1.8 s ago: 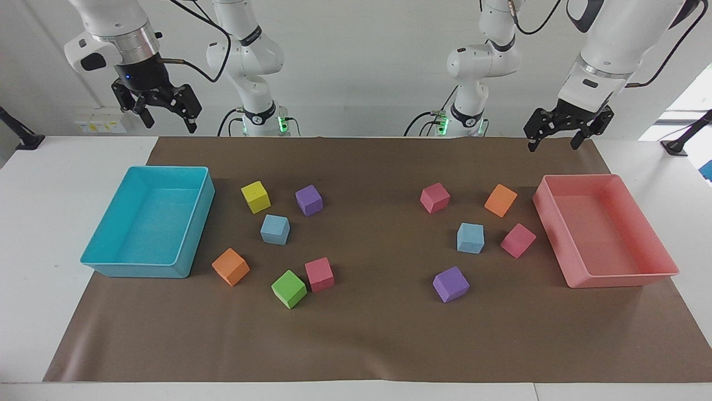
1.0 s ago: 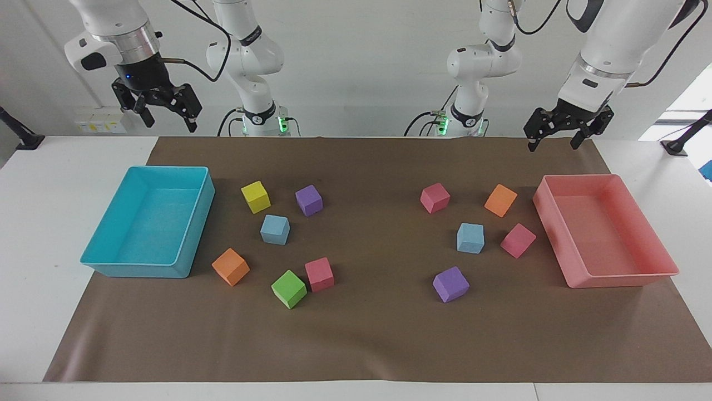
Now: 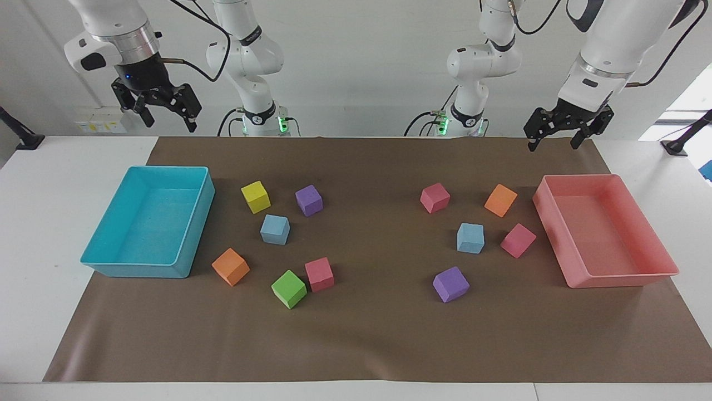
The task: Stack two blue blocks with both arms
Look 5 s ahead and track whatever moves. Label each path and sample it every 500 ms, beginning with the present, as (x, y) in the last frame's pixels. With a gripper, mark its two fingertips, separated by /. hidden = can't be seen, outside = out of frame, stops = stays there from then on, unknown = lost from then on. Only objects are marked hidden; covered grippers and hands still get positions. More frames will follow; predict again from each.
robot's right gripper: (152, 124)/(191, 129) (152, 124)/(191, 129) (153, 123)/(192, 128) (153, 124)/(192, 129) (164, 131)/(203, 135) (210, 164)/(247, 166) (239, 194)/(273, 197) (250, 210)/(281, 213) (257, 224)/(286, 226) (257, 227)/(286, 230) (264, 230)/(283, 232)

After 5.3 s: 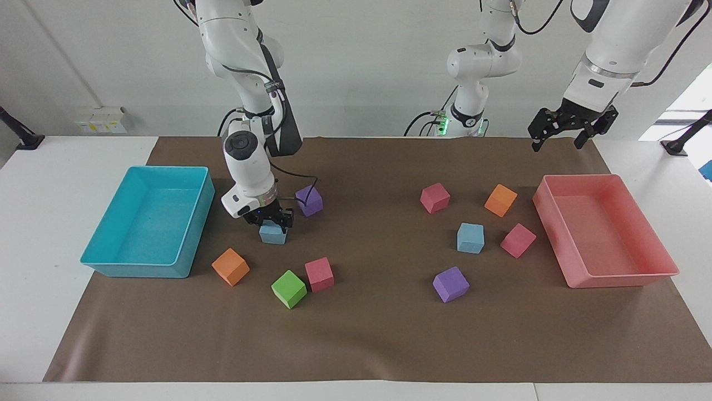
blue block: (273, 229) (274, 231) (304, 213) (341, 217) (374, 222) (382, 224) (381, 226) (377, 227) stops
robot's left gripper: (538, 148)/(578, 145) (538, 148)/(578, 145) (538, 148)/(578, 145) (538, 148)/(578, 145) (538, 148)/(578, 145) (538, 148)/(578, 145) (537, 148)/(577, 145) (527, 143)/(567, 142) (489, 165)/(526, 167) (474, 185)/(508, 187) (457, 206)/(489, 209)
robot's right gripper: (264, 230)/(283, 232) (268, 225)/(287, 225) (299, 213)/(320, 212) (337, 218)/(357, 218) (366, 225)/(385, 224) (371, 229)/(390, 229) (368, 229)/(386, 230) (366, 229)/(384, 230) (361, 227)/(392, 227) (352, 219)/(385, 218) (339, 222)/(363, 218)

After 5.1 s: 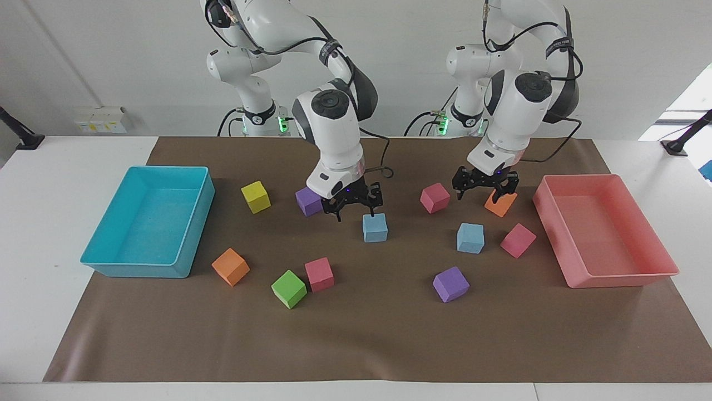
blue block: (471, 237) (471, 237) (471, 237) (471, 237) (471, 237) (471, 237) (471, 237) (472, 239) (472, 239) (461, 232) (433, 218)
robot's left gripper: (456, 208)/(488, 212) (458, 222)/(489, 225) (461, 229)/(492, 232) (459, 234)/(490, 237) (459, 236)/(489, 239) (457, 239)/(487, 242) (458, 243)/(484, 245) (461, 244)/(481, 246) (461, 244)/(481, 244) (435, 230)/(455, 228) (413, 221)/(432, 217)
robot's right gripper: (341, 222)/(360, 218) (348, 217)/(348, 217) (347, 217)/(347, 217) (351, 227)/(351, 226) stops

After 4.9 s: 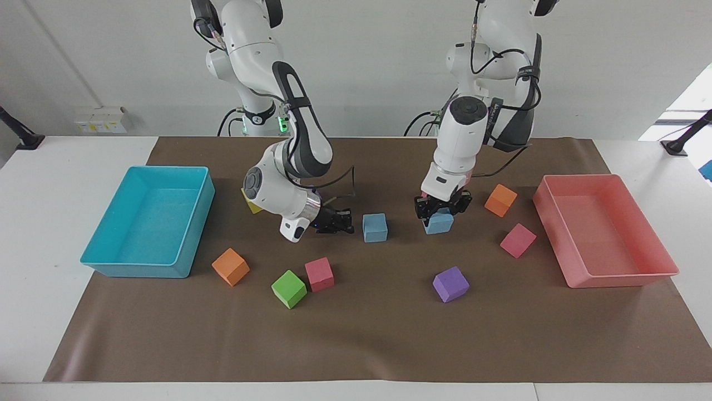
blue block: (438, 219) (419, 213) (384, 205) (377, 207) (376, 211) stops
robot's left gripper: (422, 224)/(441, 221) (392, 213)/(411, 210) (371, 210)/(391, 209) (365, 212)/(384, 211) (365, 218)/(384, 216) stops

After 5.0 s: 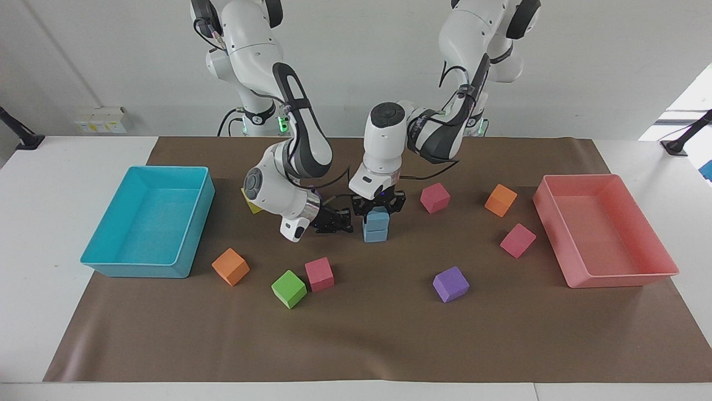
robot's left gripper: (366, 223)/(386, 221) (365, 222)/(385, 220) (365, 222)/(384, 220) (366, 222)/(385, 221) (366, 223)/(385, 221) (365, 222)/(387, 220) (363, 222)/(388, 220) (362, 222)/(390, 219) (361, 221)/(390, 218) (362, 219)/(391, 216) (387, 213)/(419, 209)

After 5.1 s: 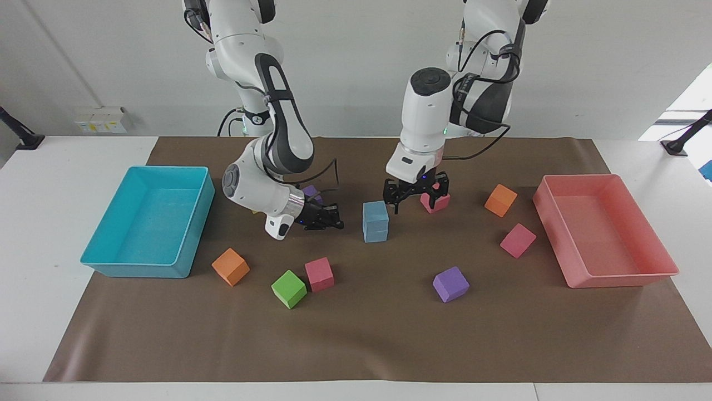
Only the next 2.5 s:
robot's left gripper: (397, 212)/(430, 207) (467, 197)/(505, 194) (511, 172)/(549, 165) (532, 159)/(570, 154) (532, 155)/(570, 150) (531, 150)/(569, 145)
robot's right gripper: (341, 227)/(341, 227) (300, 216)/(315, 208) (240, 217)/(272, 206) (198, 199)/(236, 195) (158, 162)/(198, 163) (147, 124)/(188, 126)

